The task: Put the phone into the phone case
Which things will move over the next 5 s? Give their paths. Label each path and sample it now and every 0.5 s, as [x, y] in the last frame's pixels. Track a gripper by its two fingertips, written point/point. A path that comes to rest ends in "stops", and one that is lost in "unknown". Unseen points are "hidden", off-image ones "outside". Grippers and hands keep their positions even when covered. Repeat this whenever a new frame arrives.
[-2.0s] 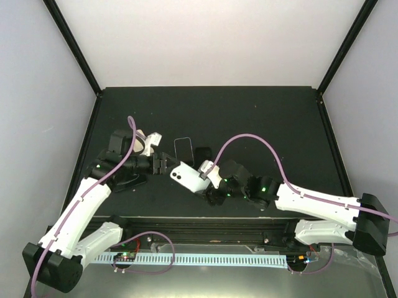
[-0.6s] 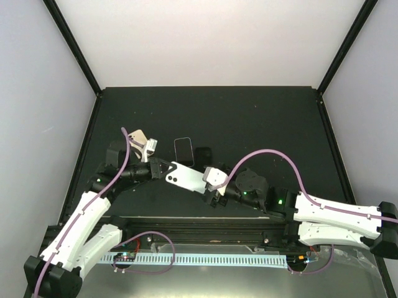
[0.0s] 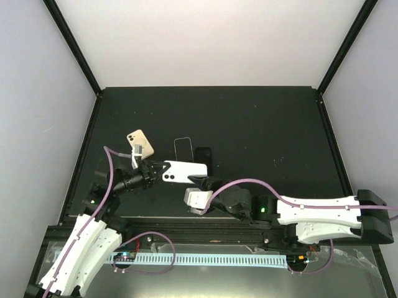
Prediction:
light blue phone: [185, 173] [183, 177] [182, 177] [188, 169] [198, 152] [202, 150] [201, 155] [204, 162] [208, 175] [207, 180] [205, 180]
black phone case: [203, 163] [203, 163] [203, 163] [203, 163] [203, 163] [203, 163] [203, 163] [204, 168] [206, 179] [206, 184] [203, 184]
left gripper: [170, 164]/[169, 169] [167, 169]/[165, 174] [166, 170]/[164, 174] [162, 162]/[159, 173] [165, 165]/[162, 172] [168, 174]/[165, 179] [168, 176]/[165, 181] [170, 176]/[167, 181] [173, 178]/[170, 182] [178, 182]/[175, 186] [184, 187]/[182, 191]
right gripper: [188, 178]/[192, 183] [186, 180]/[190, 184] [185, 181]/[189, 184] [193, 174]/[195, 178] [203, 159]/[207, 158] [205, 156]/[209, 154] [203, 160]/[207, 158] [206, 165]/[210, 163] [211, 174]/[215, 175] [212, 178]/[216, 180] [210, 178]/[214, 181]

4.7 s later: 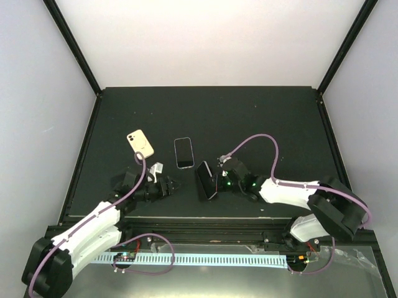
light blue phone: [206, 180] [204, 180] [203, 181] [203, 182] [203, 183] [208, 187] [209, 187] [208, 187] [202, 187] stops
left gripper: [180, 184]/[178, 188] [187, 190]/[185, 193] [195, 193]/[193, 197] [201, 195]/[199, 198] [200, 192]/[199, 196] [196, 192]/[194, 196] [192, 187]/[191, 191] stops
right gripper: [211, 178]/[215, 181] [209, 178]/[213, 182] [209, 179]/[212, 184] [210, 180]/[212, 187] [210, 182]/[213, 188] [209, 184]/[214, 190] [208, 177]/[213, 185] [203, 180]/[210, 186] [200, 181]/[210, 186] stops

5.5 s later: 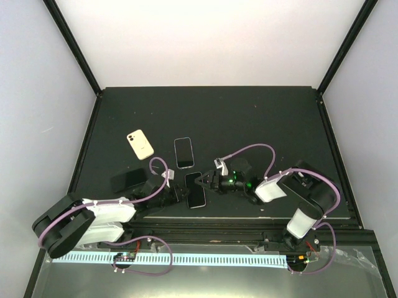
light blue phone: [195, 190] [195, 190] [194, 190] [193, 188] [191, 187] [188, 187] [188, 187] [187, 187] [188, 187] [190, 186] [192, 185]
black phone case: [195, 191] [195, 191] [194, 190] [193, 189] [191, 188] [189, 188] [188, 188] [188, 188] [189, 187] [190, 187] [192, 186]

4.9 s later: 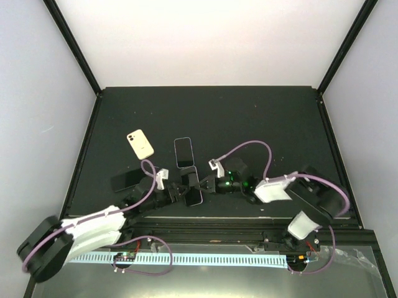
light blue phone: [192, 186] [193, 178] [193, 179] [194, 182] [195, 185] [198, 187] [198, 186] [199, 183] [200, 179] [200, 175] [201, 170]
black phone case: [192, 187] [193, 179] [193, 179] [194, 182] [195, 185] [198, 187] [198, 186] [199, 183] [200, 179] [200, 175] [201, 170]
left gripper: [189, 188]/[187, 191] [182, 183]/[181, 186] [187, 185]/[185, 188] [188, 189]/[187, 191] [190, 192]/[188, 194] [192, 193]/[190, 196] [192, 192]/[190, 194] [193, 189]/[191, 191] [195, 184]/[193, 186] [196, 178]/[194, 181] [197, 171]/[195, 175]
right gripper: [197, 184]/[201, 189] [199, 179]/[203, 182] [199, 180]/[203, 182] [199, 176]/[203, 179] [200, 171]/[204, 174] [202, 165]/[205, 168] [204, 170]/[207, 173] [204, 177]/[207, 179] [204, 182]/[207, 184] [206, 184]/[209, 187] [208, 185]/[211, 188]

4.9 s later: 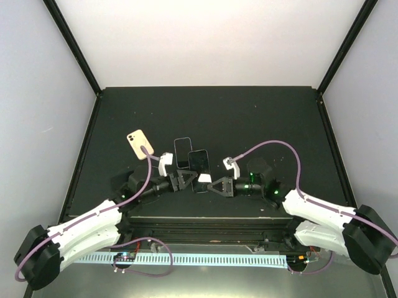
light blue phone: [200, 171] [214, 159] [225, 153] [229, 157] stops
black phone case: [200, 171] [214, 160] [225, 154] [229, 158] stops
left gripper: [197, 173]/[195, 177] [179, 166]/[177, 171] [162, 162]/[159, 168] [158, 154]/[150, 161] [159, 144]/[142, 153] [156, 142]/[137, 153] [157, 143]/[136, 154] [156, 144]/[137, 154] [158, 140]/[133, 153] [160, 139]/[134, 152] [161, 142]/[136, 153]
right gripper: [207, 186]/[210, 189] [220, 171]/[223, 174] [231, 161]/[234, 166] [233, 160]/[238, 166] [232, 160]/[239, 165] [230, 163]/[239, 166] [229, 163]/[238, 166] [227, 163]/[236, 167] stops

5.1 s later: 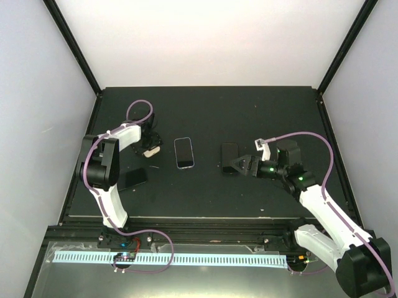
beige phone case: [144, 143] [144, 144] [145, 146] [144, 146] [147, 146] [159, 152] [180, 161] [193, 164] [197, 165] [209, 172] [223, 180]
left gripper: [161, 142]/[137, 153] [163, 150]/[137, 160] [165, 143]/[136, 154] [161, 140]/[134, 153] [161, 142]/[137, 154] [169, 151]/[151, 163] [189, 161]/[179, 169] [201, 165]/[194, 172] [201, 165]/[196, 171] [189, 164]/[184, 171] [172, 161]/[169, 172]
right gripper: [229, 163]/[233, 166] [231, 166]/[234, 169] [231, 166]/[234, 169] [231, 166]/[234, 169] [231, 167]/[234, 170] [226, 171]/[229, 173] [210, 175]/[213, 178] [200, 175]/[203, 178] [201, 175]/[204, 178] [212, 182]/[215, 184] [223, 189]/[228, 191]

